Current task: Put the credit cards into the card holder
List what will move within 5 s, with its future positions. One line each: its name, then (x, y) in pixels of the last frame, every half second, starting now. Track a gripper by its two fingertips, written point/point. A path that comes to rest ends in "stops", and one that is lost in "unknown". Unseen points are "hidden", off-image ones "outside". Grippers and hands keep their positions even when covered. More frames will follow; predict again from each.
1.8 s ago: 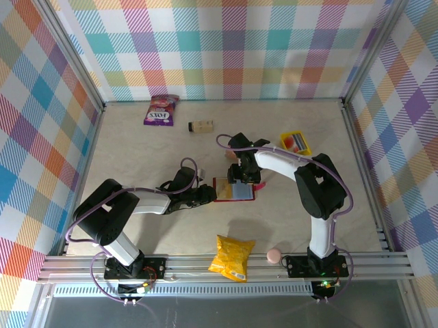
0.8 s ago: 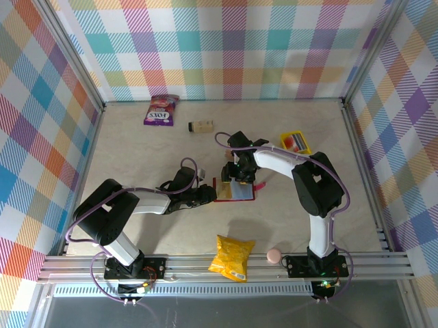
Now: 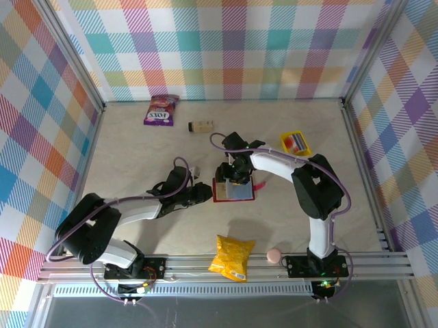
robot's left gripper: (209, 192)/(212, 192) (202, 193)/(204, 192) (209, 190)/(214, 188) (213, 190)/(221, 189) stops
robot's right gripper: (220, 182)/(233, 183) (206, 172)/(219, 172) (270, 144)/(283, 146) (292, 147)/(306, 145) (298, 142)/(313, 137) (293, 146)/(308, 140) (296, 144)/(310, 138) (299, 140)/(308, 136) (301, 138)/(304, 137) (301, 126)/(303, 126) (295, 143)/(309, 138)

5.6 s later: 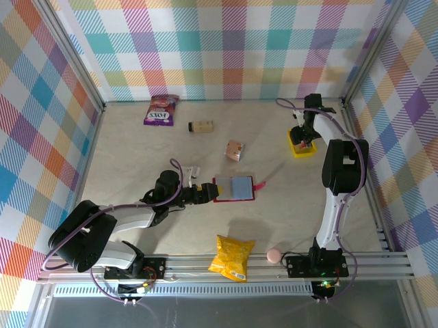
white card with red circles: (300, 141) (302, 140) (304, 139) (305, 137) (303, 135) (288, 137) (259, 152) (246, 164) (243, 159) stops
yellow card tray: (302, 143) (302, 143) (304, 141) (307, 140) (309, 138) (310, 137) hidden (309, 137) stops
robot's left gripper: (212, 191)/(222, 190) (212, 191)/(222, 190) (212, 191)/(222, 191) (212, 192)/(222, 191) (212, 192)/(222, 191) (213, 192)/(223, 191) (214, 188)/(221, 189) (216, 179)/(218, 181) (220, 169)/(222, 173) (236, 174)/(236, 176) (237, 174)/(237, 174)
robot's right gripper: (298, 142)/(312, 136) (299, 142)/(311, 137) (303, 139)/(309, 137) (306, 135)/(306, 135) (303, 130)/(303, 130) (300, 128)/(300, 128) (262, 163)/(262, 163) (252, 164)/(252, 164) (251, 160)/(251, 160) (249, 162)/(249, 162) (250, 165)/(251, 164)

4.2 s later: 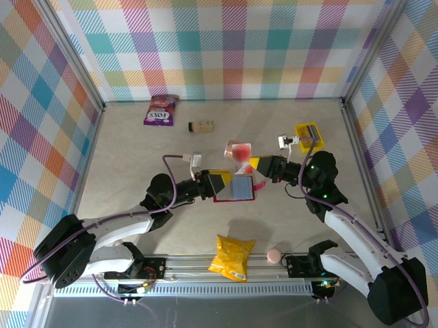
white card with red circles: (242, 159) (242, 160) (242, 162) (244, 167) (249, 184) (246, 187) (243, 188) (239, 187) stops
robot's left gripper: (229, 173)/(231, 176) (237, 174)/(237, 175) (237, 173)/(237, 173) (230, 173)/(234, 178) (216, 187)/(224, 186) (215, 185)/(224, 184) (217, 191)/(226, 190) (217, 194)/(225, 192) stops
robot's right gripper: (250, 160)/(250, 160) (248, 164)/(249, 163) (250, 165)/(251, 164) (252, 167)/(252, 167) (255, 189)/(255, 189) (252, 188)/(252, 188) (249, 189)/(249, 189) (245, 189)/(245, 189) stops

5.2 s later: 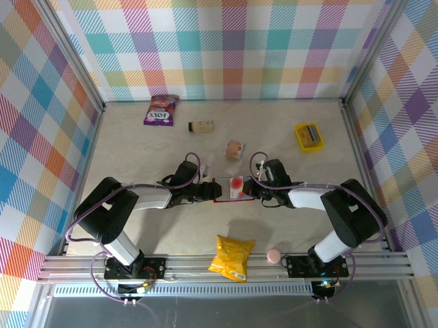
white card with red circles: (237, 187) (235, 187) (235, 188) (231, 188) (227, 189) (223, 189) stops
robot's right gripper: (243, 189)/(243, 189) (242, 189)/(242, 189) (242, 190)/(242, 190) (240, 190)/(240, 190) (236, 190)/(236, 190) (231, 191)/(231, 191) (229, 192)/(229, 192) (229, 189)/(233, 190) (232, 188)/(236, 188) (228, 187)/(233, 187) (226, 187)/(232, 187)

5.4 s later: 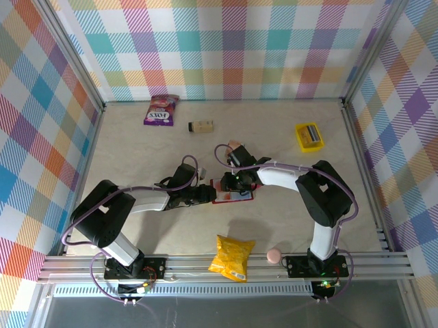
robot's right gripper: (224, 189)/(230, 189) (223, 188)/(228, 188) (227, 187)/(235, 187) (243, 182)/(252, 183) (242, 187)/(252, 187) (240, 187)/(250, 187) (236, 183)/(246, 183) stops

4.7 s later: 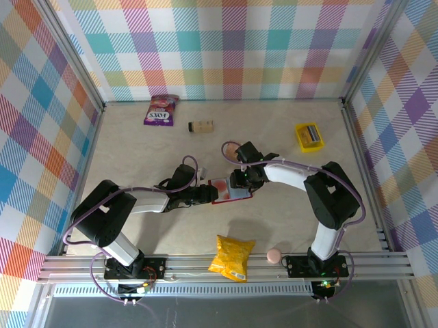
robot's right gripper: (235, 185)/(245, 184) (234, 184)/(244, 182) (234, 185)/(245, 184) (228, 184)/(238, 184) (230, 182)/(240, 182) (233, 181)/(244, 180) (234, 183)/(244, 183) (229, 184)/(239, 184) (224, 183)/(234, 183) (222, 182)/(231, 183) (219, 183)/(228, 184)

